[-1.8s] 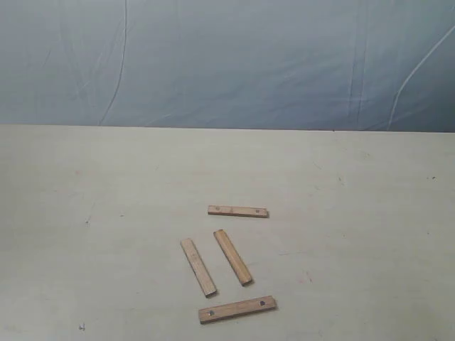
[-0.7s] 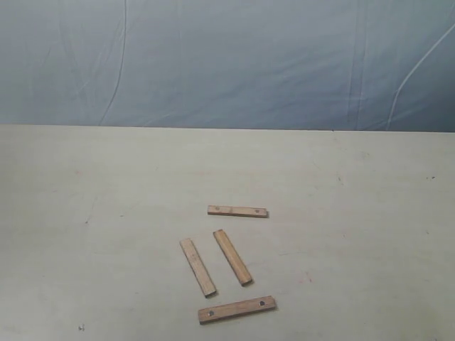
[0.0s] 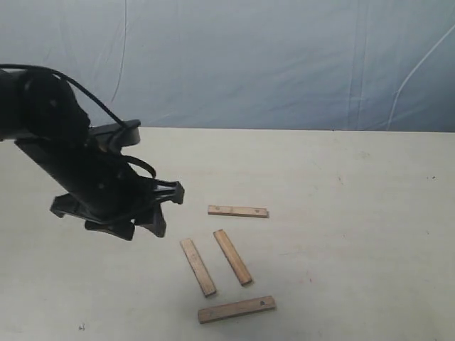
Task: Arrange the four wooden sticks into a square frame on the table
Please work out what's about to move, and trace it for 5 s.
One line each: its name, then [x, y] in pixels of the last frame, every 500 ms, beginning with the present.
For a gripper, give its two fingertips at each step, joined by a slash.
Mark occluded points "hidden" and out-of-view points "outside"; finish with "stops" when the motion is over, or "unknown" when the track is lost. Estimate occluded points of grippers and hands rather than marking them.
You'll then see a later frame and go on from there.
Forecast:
wooden stick with two round inserts: [237, 211] [237, 211] [237, 211] [237, 211] [237, 211] [237, 211] [237, 211] [237, 211] [237, 211] [231, 215] [199, 196]
plain pale wooden stick: [198, 267] [198, 267] [203, 265] [208, 262] [211, 262] [218, 261] [217, 249] [217, 221] [211, 222] [209, 225] [177, 207]
robot's left gripper: [137, 236]/[168, 233] [182, 266]/[213, 257] [200, 267]/[225, 258] [198, 263]/[208, 261] [188, 263]/[219, 260] [198, 263]/[229, 259] [207, 264]/[221, 262] [213, 219]/[227, 220] [208, 222]/[221, 222] [204, 226]/[218, 227] [174, 208]/[187, 208]

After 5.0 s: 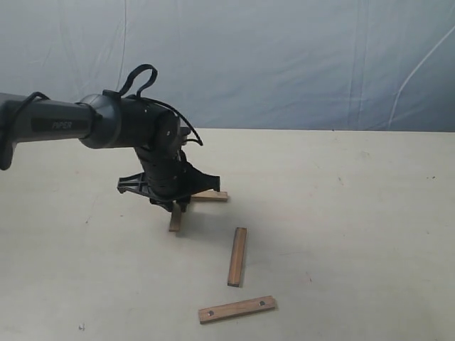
plain tan wooden stick: [237, 256] [237, 256] [237, 256] [237, 256] [237, 256] [237, 256] [237, 256] [237, 256] [237, 256] [224, 227] [213, 203]
robot's left gripper: [174, 208]/[187, 208] [162, 205]/[187, 205] [142, 161]/[142, 161] [47, 176]/[47, 176] outside outside outside stops
robot's right gripper: outside outside outside outside outside outside [413, 107]/[413, 107] [263, 214]/[293, 212] [218, 250]/[249, 249] [229, 253]/[243, 253] [205, 205]/[219, 204]

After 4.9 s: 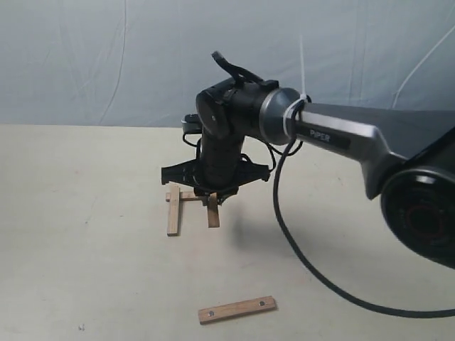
wooden stick with two round inserts: [195, 195] [194, 194] [194, 193] [204, 214] [216, 241] [221, 240] [217, 197] [210, 211] stops
plain pale wooden stick: [174, 211] [174, 210] [174, 208] [184, 233] [196, 263] [202, 262] [196, 212] [188, 225] stops
plain tan wooden stick: [213, 203] [214, 205] [216, 206] [229, 230] [244, 258] [250, 258] [240, 212] [231, 227] stops
wooden stick with two round inserts: [237, 310] [237, 310] [237, 310] [236, 307] [235, 304] [229, 281] [218, 230] [210, 244] stops
robot's right gripper: [204, 203]/[218, 202] [214, 208]/[226, 208] [209, 211]/[222, 210] [237, 191]/[251, 189] [264, 263]/[278, 260] [237, 268]/[252, 266] [232, 214]/[245, 213] [223, 224]/[239, 224] [332, 210]/[332, 210] outside outside

